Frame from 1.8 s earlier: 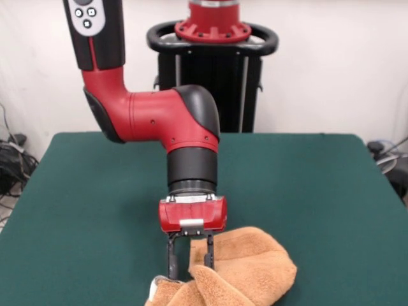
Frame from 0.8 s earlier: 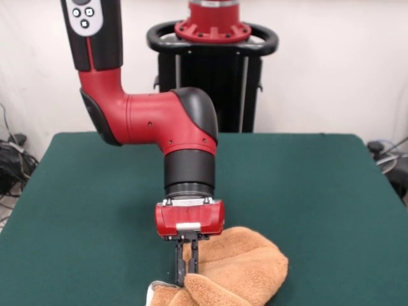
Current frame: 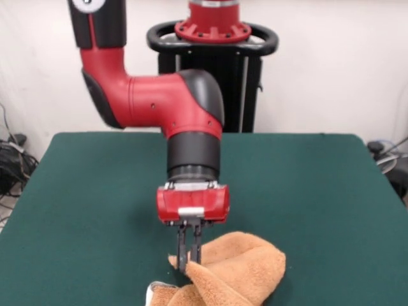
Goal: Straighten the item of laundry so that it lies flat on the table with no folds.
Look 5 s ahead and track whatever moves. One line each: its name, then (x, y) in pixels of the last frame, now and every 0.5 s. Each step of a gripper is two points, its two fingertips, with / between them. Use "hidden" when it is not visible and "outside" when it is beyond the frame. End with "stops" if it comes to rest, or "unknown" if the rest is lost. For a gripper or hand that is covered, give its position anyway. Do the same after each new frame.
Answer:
orange towel: (215, 286) (215, 282) (197, 255) (177, 224) (162, 177) (156, 146) (166, 162) (178, 190) stops
red gripper with black fingers: (182, 271)/(195, 270) (210, 230)/(224, 230) (193, 181)/(207, 183) (178, 129)/(192, 133) (164, 70)/(177, 75) (141, 19)/(153, 23) outside outside outside (159, 27)/(170, 31) (187, 49)/(198, 53)

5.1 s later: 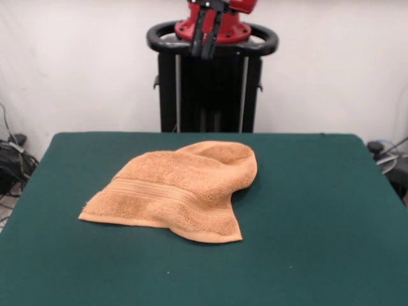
red gripper with black fingers: (195, 55)/(207, 59) (188, 69)/(217, 78) (186, 69)/(221, 83) (203, 56)/(237, 73) (222, 75)/(262, 91) (203, 78)/(245, 91) (178, 89)/(217, 102) (189, 124)/(223, 134) (205, 137)/(236, 146) (209, 144)/(240, 154) (204, 148)/(234, 158)

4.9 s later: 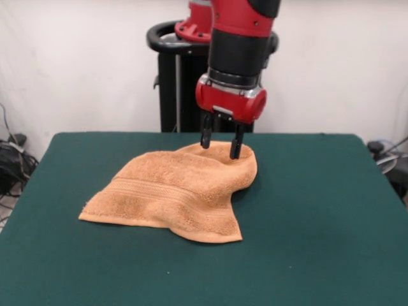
red gripper with black fingers: (205, 148)/(234, 158) (203, 146)/(233, 157) (210, 150)/(240, 160) (232, 165)/(265, 174) (245, 188)/(280, 197) (231, 208)/(263, 217) (229, 209)/(255, 217) (233, 211)/(248, 215) (236, 212)/(245, 214) (234, 213)/(243, 215) (225, 214)/(234, 216)

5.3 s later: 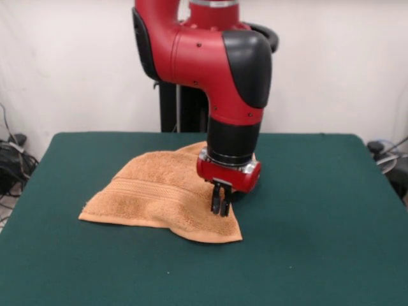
red gripper with black fingers: (215, 214)/(224, 216) (208, 215)/(217, 219) (208, 218)/(217, 221) (208, 218)/(217, 221) (208, 219)/(217, 222) (208, 219)/(217, 222) stops

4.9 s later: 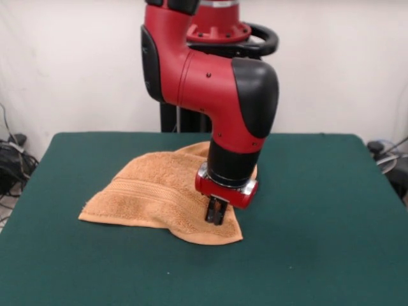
orange towel: (178, 192) (178, 192) (178, 192) (178, 192) (180, 194) (199, 208) (210, 216) (210, 216) (213, 219) (224, 231) (233, 240)
red gripper with black fingers: (208, 222)/(217, 225) (209, 222)/(218, 226) (209, 222)/(218, 226) (209, 223)/(218, 226) (212, 225)/(221, 228) (242, 247)/(251, 251) (256, 259)/(266, 263) (256, 259)/(266, 263) (259, 265)/(270, 268) (277, 282)/(288, 286) (292, 291)/(304, 296)

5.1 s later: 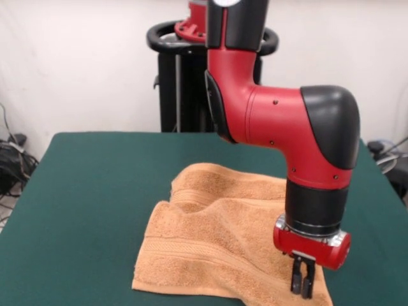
orange towel: (235, 242) (235, 242) (235, 243) (241, 248) (250, 253) stops
red gripper with black fingers: (295, 293)/(307, 298) (295, 293)/(307, 298) (297, 295)/(308, 300) (310, 298)/(322, 303) (328, 297)/(344, 304) (314, 279)/(350, 293) (303, 250)/(337, 265) (315, 191)/(355, 205) (343, 94)/(391, 104) (346, 11)/(389, 24) outside

